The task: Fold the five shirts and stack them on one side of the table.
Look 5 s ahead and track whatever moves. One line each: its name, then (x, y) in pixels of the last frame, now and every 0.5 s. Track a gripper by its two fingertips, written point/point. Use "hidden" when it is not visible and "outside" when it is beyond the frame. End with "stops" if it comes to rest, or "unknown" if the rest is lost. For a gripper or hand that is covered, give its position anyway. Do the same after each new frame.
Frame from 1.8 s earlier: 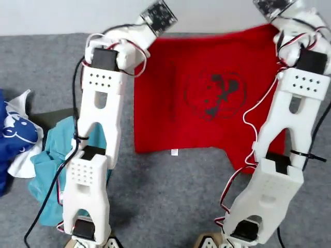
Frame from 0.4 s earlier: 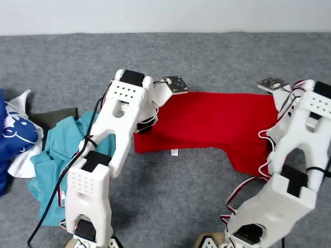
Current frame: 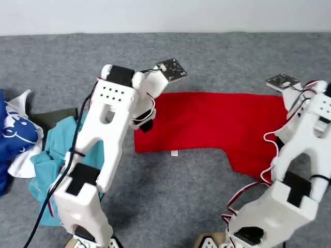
left gripper: (143, 127)/(151, 132) (140, 114)/(148, 119) (134, 112)/(142, 116) (148, 105)/(155, 110) (156, 101)/(162, 107) (155, 102)/(161, 108) (155, 102)/(161, 108) (155, 103)/(161, 109) (157, 105)/(163, 111) (167, 108)/(173, 114) (197, 121)/(201, 129)
right gripper: (274, 147)/(279, 139) (269, 131)/(277, 124) (263, 138)/(270, 131) (266, 140)/(273, 132) (271, 134)/(278, 127) (273, 129)/(281, 122) (265, 141)/(272, 134) (258, 153)/(264, 147) (268, 148)/(275, 141) (278, 156)/(284, 149) (298, 145)/(306, 139)

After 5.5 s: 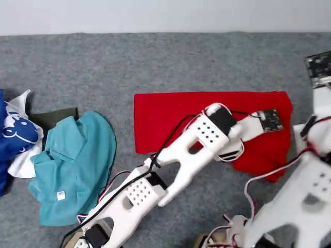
left gripper: (228, 146)/(230, 155) (239, 156)/(241, 165) (243, 163)/(245, 171) (243, 164)/(245, 173) (242, 161)/(244, 170) (240, 157)/(243, 166) (225, 141)/(229, 149) (184, 120)/(189, 127) (132, 118)/(139, 122) (86, 119)/(94, 121) (74, 129)/(82, 131)
right gripper: (300, 151)/(309, 147) (281, 156)/(291, 153) (274, 158)/(283, 155) (273, 158)/(282, 155) (273, 159)/(282, 156) (273, 161)/(282, 158) (275, 162)/(285, 159) (277, 164)/(286, 159) (270, 167)/(279, 159) (263, 172)/(272, 161) (255, 179)/(262, 167)

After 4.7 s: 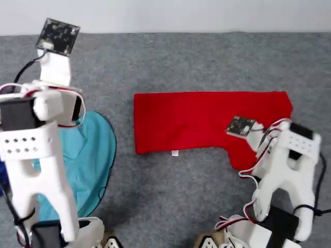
red shirt: (218, 127) (218, 127) (218, 129) (217, 129) (215, 125) (212, 123) (213, 127) (213, 129) (212, 126) stops
right gripper: (258, 177)/(266, 164) (254, 179)/(260, 168) (254, 176)/(256, 171) (253, 166)/(255, 163) (254, 147)/(256, 145) (257, 134)/(258, 131) (254, 148)/(256, 145) (253, 149)/(255, 146) (253, 132)/(256, 128) (243, 125)/(252, 116) (234, 122)/(243, 113)

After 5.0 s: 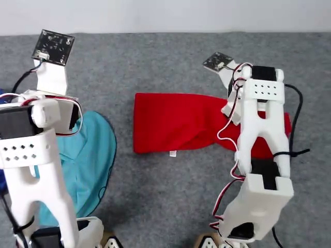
right gripper: (234, 122)/(243, 113) (233, 119)/(242, 110) (230, 116)/(239, 107) (229, 120)/(238, 111) (237, 129)/(246, 119) (222, 122)/(231, 113) (234, 115)/(243, 106) (227, 123)/(236, 114) (224, 124)/(233, 114) (239, 125)/(247, 117) (255, 145)/(261, 137)

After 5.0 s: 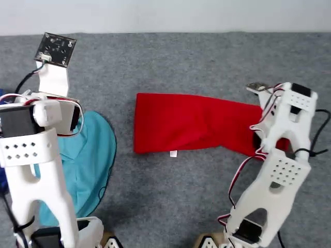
red shirt: (213, 127) (221, 127) (221, 127) (221, 128) (221, 128) (221, 128) (221, 128) (221, 128) (221, 128) (220, 128) (203, 128)
left gripper: (75, 131)/(83, 133) (79, 131)/(87, 134) (79, 131)/(88, 134) (72, 131)/(81, 133) (72, 131)/(81, 133) (77, 134)/(85, 136) (99, 129)/(112, 133) (121, 125)/(136, 130) (135, 125)/(151, 130) (146, 126)/(158, 129) (135, 125)/(139, 127)
right gripper: (255, 145)/(261, 137) (274, 136)/(280, 128) (233, 132)/(240, 124) (213, 143)/(220, 136) (211, 138)/(218, 130) (205, 130)/(213, 123) (235, 135)/(244, 129) (260, 145)/(269, 142) (268, 155)/(278, 153) (273, 161)/(283, 161) (273, 161)/(283, 161)

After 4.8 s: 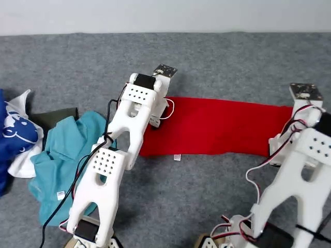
red shirt: (218, 128) (182, 127) (178, 125) (196, 124) (212, 123) (219, 125) (217, 128) (216, 129) (216, 129) (216, 129) (219, 127)
left gripper: (151, 127)/(155, 129) (112, 122)/(116, 123) (117, 113)/(121, 115) (167, 115)/(170, 117) (212, 117)/(215, 120) (234, 120)/(239, 125) (230, 109)/(244, 122) (179, 107)/(193, 114) (121, 107)/(134, 111) (59, 118)/(72, 119) (33, 124)/(47, 124)
right gripper: (273, 161)/(283, 161) (273, 162)/(283, 161) (273, 162)/(283, 161) (274, 162)/(284, 161) (274, 162)/(284, 162) (270, 166)/(280, 165) (268, 168)/(278, 168) (264, 165)/(274, 164) (243, 149)/(253, 147) (236, 130)/(246, 127) (247, 116)/(256, 111)

